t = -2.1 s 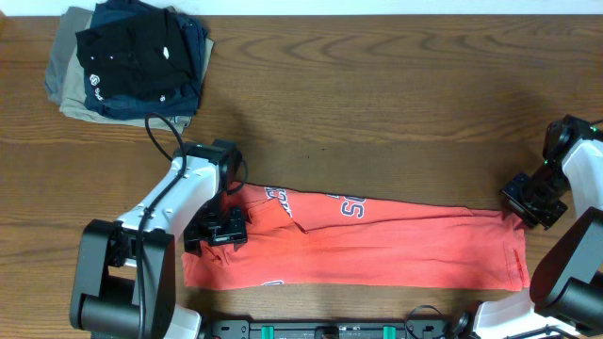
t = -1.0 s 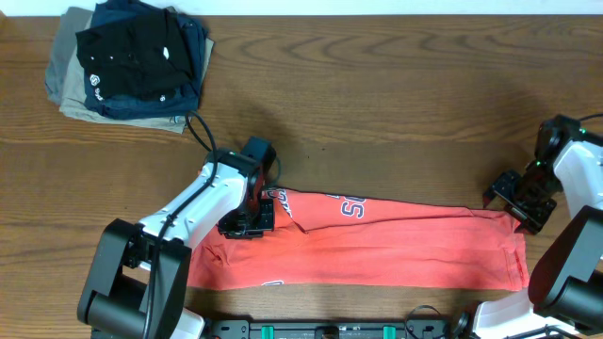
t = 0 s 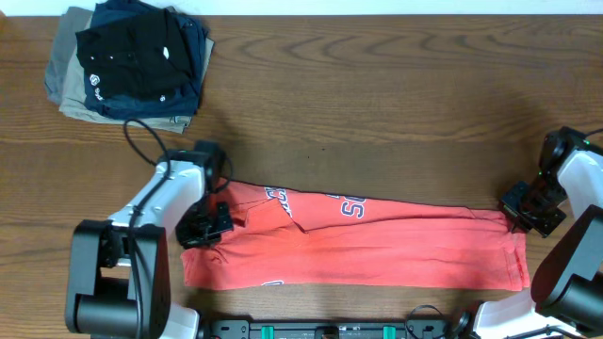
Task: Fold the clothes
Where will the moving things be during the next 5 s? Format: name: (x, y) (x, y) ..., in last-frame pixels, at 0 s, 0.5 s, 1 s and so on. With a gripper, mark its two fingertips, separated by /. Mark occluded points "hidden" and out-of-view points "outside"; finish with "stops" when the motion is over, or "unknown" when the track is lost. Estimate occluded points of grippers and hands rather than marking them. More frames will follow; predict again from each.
red T-shirt with lettering: (345, 241) (345, 241) (344, 241) (341, 241) (339, 240) (328, 239) (306, 237) (301, 236) (301, 236) (309, 236) (318, 236)
robot's left gripper: (209, 248)/(210, 248) (187, 249)/(188, 249) (214, 220)/(215, 220) (264, 231)/(265, 231) (250, 239)/(251, 239) (209, 230)/(210, 229) (163, 232)/(164, 231) (127, 219)/(128, 218) (131, 232)/(168, 197) stops
robot's right gripper: (513, 231)/(513, 231) (508, 222)/(537, 248) (491, 216)/(508, 228) (480, 217)/(480, 217) (468, 242)/(468, 242) (451, 232)/(467, 242) (433, 214)/(467, 235) (461, 207)/(505, 229) (464, 200)/(500, 226) (454, 221)/(479, 239) (448, 236)/(448, 236)

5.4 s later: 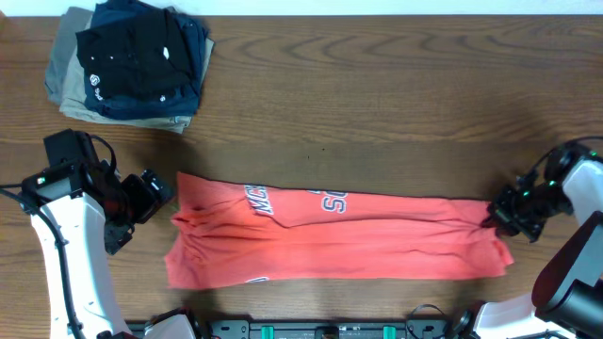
red T-shirt with lettering: (326, 235) (338, 231) (334, 229) (319, 230) stops
robot's right gripper: (485, 228)/(485, 228) (514, 201)/(514, 201) (446, 184)/(446, 184) (394, 191)/(394, 191) (364, 199)/(366, 199) (339, 206)/(383, 210) (345, 205)/(365, 204) (328, 220)/(350, 219) (317, 225)/(343, 222) (328, 227)/(336, 226) (316, 223)/(342, 220)

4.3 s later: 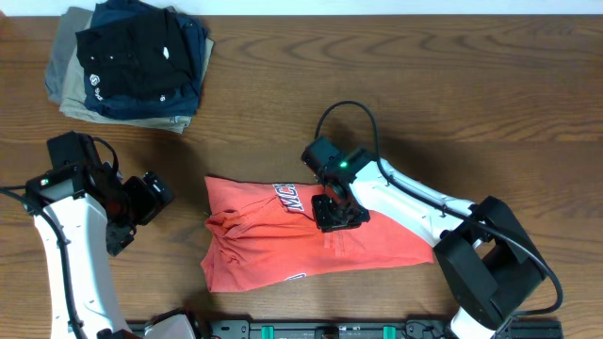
robot's left gripper: (134, 234)/(171, 199) (134, 234)/(171, 199) (134, 234)/(171, 200) (134, 234)/(171, 200) (134, 234)/(171, 200) (134, 234)/(171, 200) (134, 234)/(171, 200) (146, 227)/(181, 196) (253, 218)/(265, 217) (333, 226)/(334, 226) (333, 232)/(334, 232)
robot's right gripper: (324, 229)/(336, 227) (320, 225)/(345, 221) (328, 224)/(338, 223) (341, 228)/(341, 228) (347, 237)/(347, 237) (343, 241)/(343, 241) (326, 244)/(340, 240) (360, 229)/(373, 226) (410, 204)/(410, 204) (430, 231)/(430, 231) (426, 230)/(426, 230)

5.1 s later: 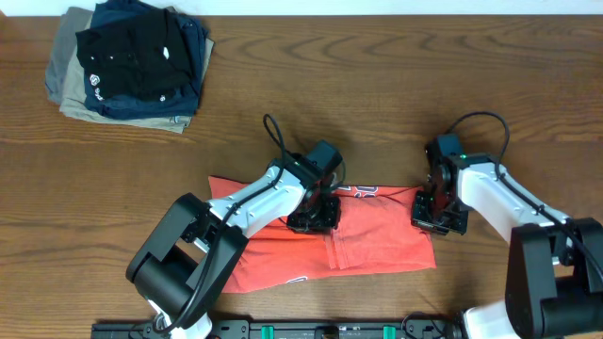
red T-shirt with lettering: (317, 233) (289, 227) (284, 226) (284, 226) (284, 226) (285, 226) (290, 225) (290, 225) (296, 224) (324, 219) (340, 217)
robot's left gripper: (329, 233)/(330, 233) (288, 232)/(289, 232) (295, 212)/(296, 212) (315, 228)/(316, 228) (308, 240)/(308, 240) (276, 234)/(277, 234) (250, 223)/(291, 218) (232, 224)/(277, 215) (232, 223)/(278, 215) (232, 222)/(279, 214) (212, 219)/(257, 206)
robot's right gripper: (425, 230)/(426, 230) (450, 247)/(450, 247) (415, 221)/(415, 221) (379, 209)/(379, 209) (378, 213)/(378, 213) (398, 217)/(398, 217) (385, 202)/(427, 212) (376, 237)/(408, 246) (379, 244)/(386, 247) (428, 211)/(429, 211) (428, 196)/(470, 215)

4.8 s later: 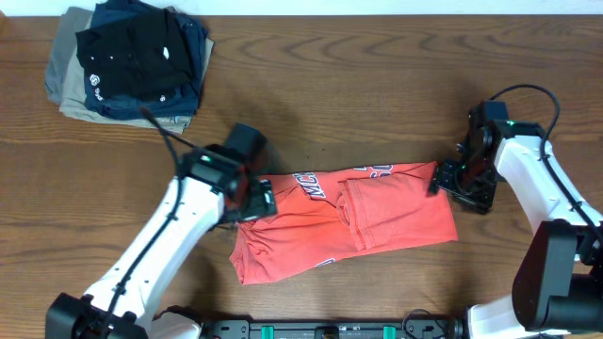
red T-shirt with lettering: (340, 217) (340, 217) (341, 217) (343, 217) (315, 216) (276, 213) (298, 214) (312, 215) (317, 214) stops
robot's left gripper: (220, 220)/(266, 210) (209, 227)/(250, 210) (232, 231)/(266, 218) (258, 229)/(268, 224) (238, 240)/(239, 240) (197, 191)/(199, 190) (279, 191)/(281, 191) (334, 209)/(336, 209) (347, 209)/(350, 210) (344, 220)/(365, 222) (351, 216)/(375, 223)
robot's right gripper: (430, 195)/(459, 208) (433, 192)/(475, 210) (473, 184)/(512, 211) stops

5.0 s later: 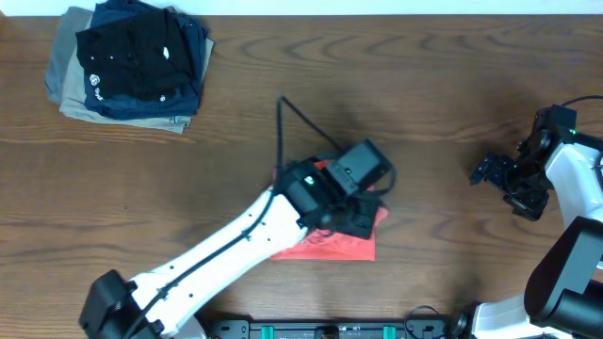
robot's left gripper: (351, 216)/(375, 223) (284, 211)/(327, 213) (308, 225)/(341, 229) (338, 235)/(341, 236) (340, 238)/(353, 242) (372, 268)/(378, 272) (322, 203)/(348, 210) (336, 195)/(358, 201) (356, 190)/(357, 190) (375, 195)/(375, 196) (369, 207)/(389, 214)

